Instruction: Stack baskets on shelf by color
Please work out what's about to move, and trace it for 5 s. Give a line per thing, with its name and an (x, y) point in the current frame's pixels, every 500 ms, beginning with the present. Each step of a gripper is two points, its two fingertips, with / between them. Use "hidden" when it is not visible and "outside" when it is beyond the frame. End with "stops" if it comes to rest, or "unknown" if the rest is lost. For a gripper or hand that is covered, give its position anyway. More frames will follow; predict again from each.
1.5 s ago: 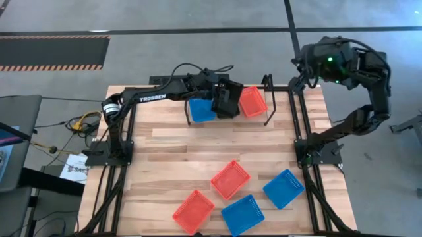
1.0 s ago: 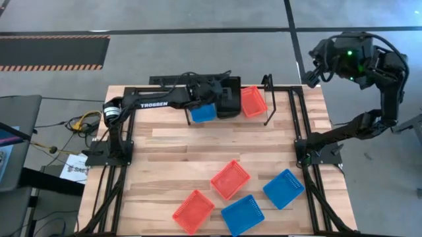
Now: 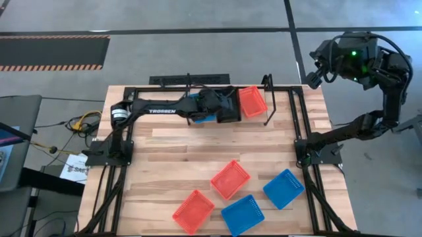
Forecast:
robot's left gripper: (220, 102)/(220, 102) (222, 98)/(222, 98) (218, 94)/(218, 94) (217, 96)/(217, 96) (219, 98)/(219, 98) (219, 97)/(220, 98) (216, 92)/(223, 93) (226, 87)/(230, 88) (203, 114)/(203, 114) (195, 137)/(197, 140) (195, 172)/(198, 176)
robot's right gripper: (309, 55)/(309, 55) (308, 56)/(309, 56) (308, 56)/(309, 56) (306, 58)/(306, 58) (305, 59)/(305, 58) (305, 59)/(305, 58) (308, 58)/(308, 58) (306, 61)/(306, 61) (305, 61)/(305, 61) (290, 67)/(290, 66) (276, 72)/(277, 71)

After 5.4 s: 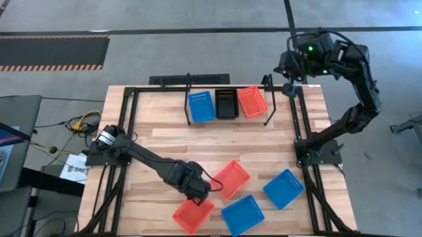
red plastic basket: (193, 211) (193, 211) (194, 210) (195, 207) (206, 163) (208, 116) (202, 74) (211, 74) (220, 74) (229, 73) (233, 72)
red plastic basket: (230, 180) (230, 180) (230, 180) (230, 180) (232, 174) stops
robot's left gripper: (189, 187)/(192, 190) (185, 191)/(191, 197) (184, 194)/(190, 200) (188, 198)/(191, 200) (197, 160)/(197, 160) (189, 89)/(189, 89) (186, 68)/(186, 68) (189, 64)/(189, 64) (210, 56)/(210, 56) (219, 60)/(219, 60) (222, 59)/(222, 59)
robot's right gripper: (274, 72)/(274, 71) (273, 71)/(274, 71) (273, 71)/(273, 71) (273, 71)/(273, 71) (273, 70)/(273, 70) (266, 61)/(267, 61) (237, 73)/(237, 73) (280, 59)/(280, 59) (294, 81)/(294, 81) (269, 80)/(271, 78) (249, 82)/(255, 76)

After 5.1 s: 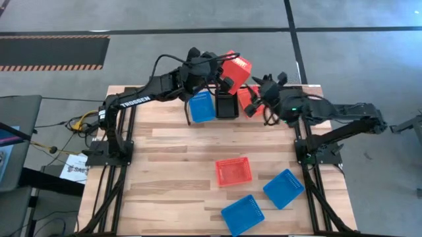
red plastic basket: (234, 72) (235, 67) (236, 68) (240, 70) (241, 71) (249, 80) (255, 87) (254, 93) (254, 97) (255, 100) (256, 102)
robot's left gripper: (224, 59)/(224, 59) (225, 57)/(225, 57) (224, 60)/(224, 60) (230, 71)/(230, 71) (227, 70)/(231, 75) (218, 62)/(229, 76) (190, 85)/(201, 95) (193, 91)/(203, 101) stops
robot's right gripper: (244, 83)/(252, 76) (238, 79)/(248, 70) (240, 74)/(248, 65) (248, 63)/(254, 58) (251, 61)/(251, 61) (258, 67)/(258, 67) (257, 78)/(257, 78) (255, 83)/(255, 83) (256, 88)/(256, 88) (256, 92)/(256, 92) (259, 95)/(259, 95)

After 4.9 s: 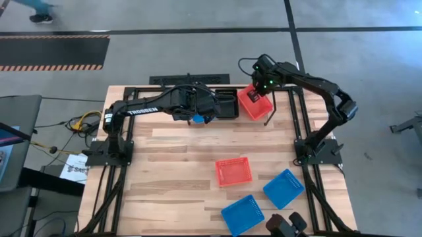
robot's right gripper: (259, 94)/(259, 94) (262, 95)/(262, 95) (259, 93)/(261, 90) (253, 86)/(256, 82) (249, 91)/(251, 88) (251, 92)/(252, 91) (264, 109)/(264, 109) (270, 125)/(270, 125) (262, 124)/(262, 124) (251, 118)/(251, 118) (249, 107)/(249, 107)

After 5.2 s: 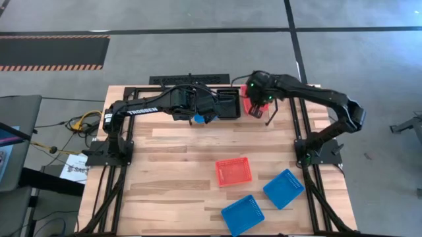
robot's right gripper: (254, 101)/(254, 101) (252, 103)/(252, 103) (257, 110)/(257, 110) (255, 113)/(255, 113) (243, 104)/(243, 104) (233, 111)/(233, 111) (233, 112)/(233, 112) (237, 106)/(237, 105) (236, 102)/(236, 102) (222, 107)/(222, 107) (228, 97)/(228, 97)

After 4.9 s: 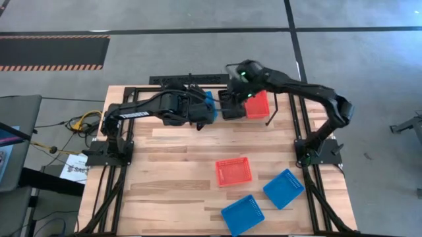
robot's left gripper: (189, 90)/(199, 101) (195, 109)/(201, 121) (205, 127)/(205, 127) (210, 132)/(210, 132) (212, 130)/(212, 130) (210, 129)/(210, 129) (204, 123)/(204, 123) (208, 122)/(208, 122) (219, 102)/(219, 102) (208, 96)/(208, 96) (212, 104)/(212, 104)
robot's right gripper: (223, 103)/(223, 103) (268, 77)/(268, 77) (288, 84)/(288, 84) stops

